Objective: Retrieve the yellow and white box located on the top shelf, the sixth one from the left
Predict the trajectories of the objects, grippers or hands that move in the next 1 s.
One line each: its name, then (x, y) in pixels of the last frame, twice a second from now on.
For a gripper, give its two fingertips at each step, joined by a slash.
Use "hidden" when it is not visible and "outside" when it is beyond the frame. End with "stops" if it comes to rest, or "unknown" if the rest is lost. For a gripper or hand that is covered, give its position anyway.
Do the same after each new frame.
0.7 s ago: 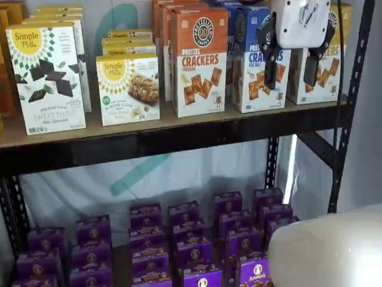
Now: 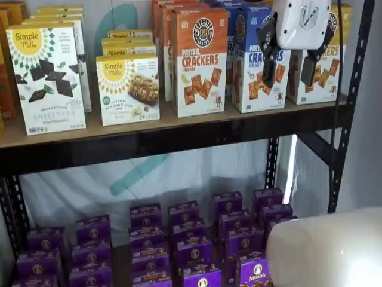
white gripper with black fingers: (269, 87)/(307, 84) (283, 78)/(318, 73) (295, 62)/(335, 59)

